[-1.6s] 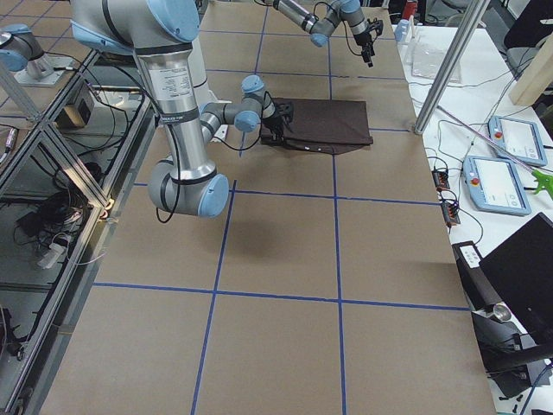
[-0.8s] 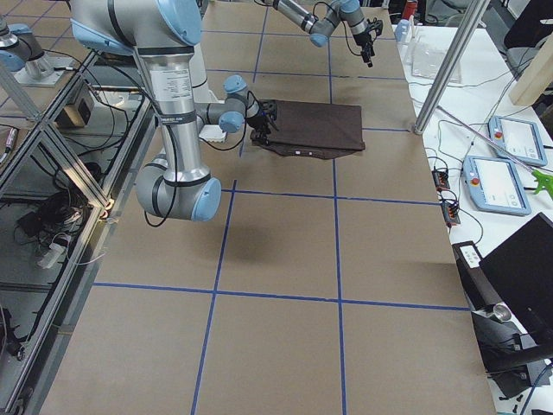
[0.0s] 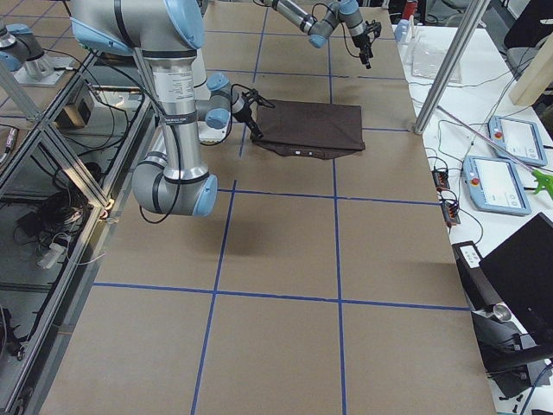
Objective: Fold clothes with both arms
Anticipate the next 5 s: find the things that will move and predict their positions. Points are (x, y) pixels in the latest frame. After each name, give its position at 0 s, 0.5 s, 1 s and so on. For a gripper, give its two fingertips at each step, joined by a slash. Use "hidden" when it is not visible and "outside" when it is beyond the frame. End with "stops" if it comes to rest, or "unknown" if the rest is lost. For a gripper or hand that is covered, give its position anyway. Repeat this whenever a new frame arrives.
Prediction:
robot's left gripper: (371, 59)/(368, 70) (369, 60)/(367, 70) (369, 61)/(366, 71) (368, 61)/(366, 71) (367, 62)/(365, 72) (366, 63)/(364, 73) (366, 64)/(363, 74) (366, 64)/(364, 73) (353, 73)/(351, 80) (314, 78)/(312, 83) (276, 87)/(277, 90)
robot's right gripper: (256, 128)/(261, 137) (257, 131)/(260, 136) (254, 130)/(257, 134) (253, 131)/(256, 135) (259, 130)/(259, 130) (257, 142)/(257, 142) (249, 149)/(249, 149) (249, 137)/(250, 144) (262, 126)/(264, 143) (270, 122)/(271, 140) (272, 122)/(273, 140)

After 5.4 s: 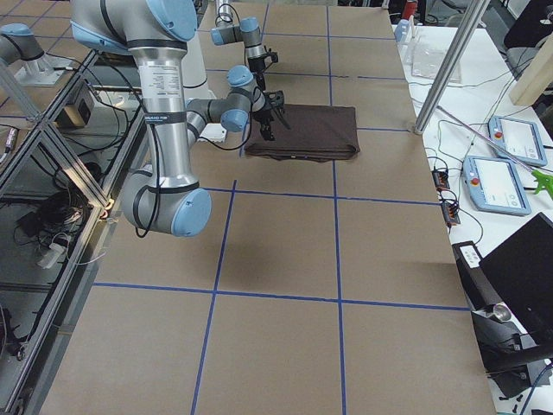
robot's left gripper: (263, 97)/(264, 99) (259, 103)/(260, 105) (258, 103)/(259, 106) (255, 105)/(256, 107) stops
robot's right gripper: (272, 122)/(273, 140) (272, 122)/(273, 140) (272, 122)/(273, 140) (272, 123)/(273, 141) (272, 123)/(273, 141) (272, 122)/(272, 140) (273, 120)/(270, 136) (262, 133)/(261, 143) (254, 140)/(254, 144) (258, 141)/(258, 145) (258, 145)/(258, 148)

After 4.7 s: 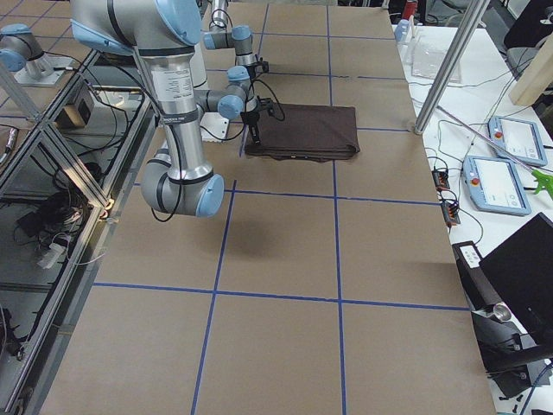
robot's right gripper: (258, 142)/(259, 146) (258, 145)/(258, 148) (260, 147)/(260, 147) (258, 157)/(258, 157) (259, 144)/(258, 155) (264, 129)/(258, 144) (265, 137)/(255, 150) (259, 141)/(249, 152) (257, 142)/(247, 153) (256, 143)/(249, 150) (256, 146)/(256, 146)

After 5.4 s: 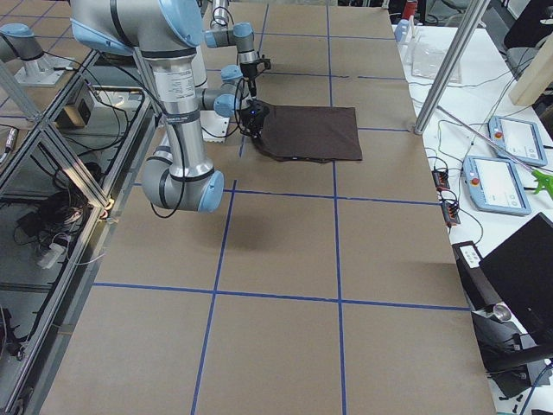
dark brown shirt: (306, 132) (297, 129) (288, 125) (287, 124) (293, 124) (296, 125) stops
robot's left gripper: (255, 104)/(255, 105) (249, 78)/(249, 78) (250, 69)/(250, 69) (278, 72)/(278, 73) (301, 82)/(301, 83) (314, 95)/(314, 96) (315, 101)/(315, 102) (315, 95)/(315, 99) (318, 84)/(317, 92) stops
robot's right gripper: (259, 139)/(259, 140) (253, 116)/(252, 117) (245, 115)/(245, 116) (271, 118)/(270, 119) (295, 128)/(294, 129) (307, 135)/(307, 136) (310, 136)/(309, 137) (313, 126)/(307, 137) (304, 122)/(300, 136) (296, 126)/(296, 139) (309, 134)/(309, 145)

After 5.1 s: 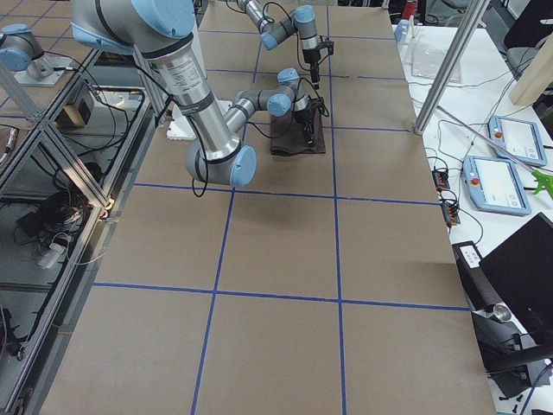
dark brown shirt: (297, 125) (306, 129) (315, 133) (320, 135) stops
robot's left gripper: (318, 83)/(317, 90) (317, 82)/(317, 90) (317, 85)/(316, 93) (324, 96)/(325, 105) (337, 99)/(339, 110) (349, 84)/(350, 96) (352, 60)/(350, 71) (346, 8)/(340, 19) outside outside outside/(301, 1)
robot's right gripper: (312, 135)/(312, 146) (345, 143)/(344, 155) (360, 132)/(360, 145) (363, 127)/(363, 142) (362, 130)/(363, 144) (361, 131)/(362, 146) (361, 139)/(364, 156) (355, 175)/(364, 195) (326, 236)/(332, 263) (278, 269)/(276, 299) (276, 264)/(273, 295)

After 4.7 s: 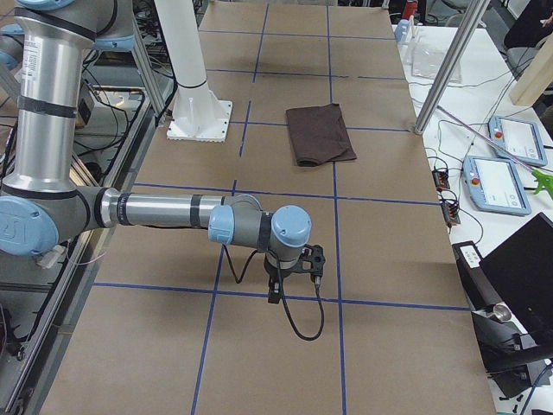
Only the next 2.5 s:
robot's right gripper: (275, 266)/(272, 296) (275, 268)/(272, 299) (276, 284)/(274, 313) (269, 273)/(266, 303) stops

